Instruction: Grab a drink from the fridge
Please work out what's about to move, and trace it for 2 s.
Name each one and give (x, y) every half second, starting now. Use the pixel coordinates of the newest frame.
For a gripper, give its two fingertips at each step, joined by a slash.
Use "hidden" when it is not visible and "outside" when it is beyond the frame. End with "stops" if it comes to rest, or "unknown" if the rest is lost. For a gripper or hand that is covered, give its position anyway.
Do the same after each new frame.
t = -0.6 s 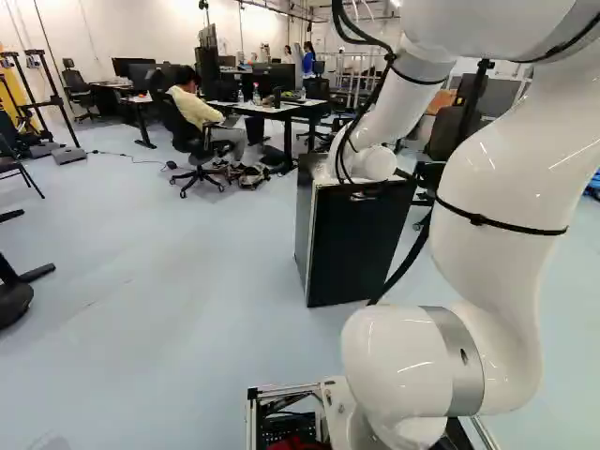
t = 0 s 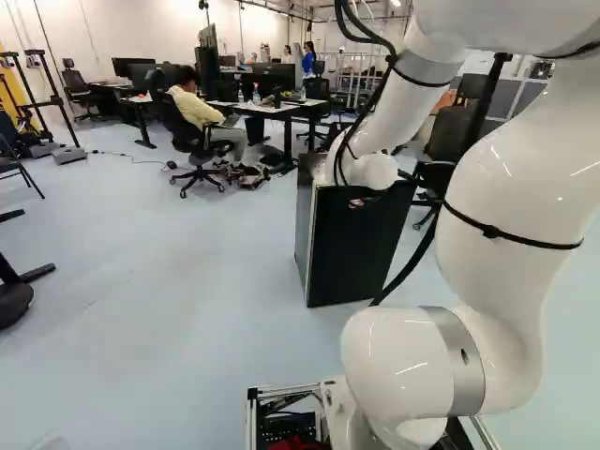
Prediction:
robot's right gripper: (331, 166)/(345, 166) (327, 174)/(341, 174) (323, 187)/(338, 187) (321, 198)/(337, 197) (321, 203)/(337, 202)

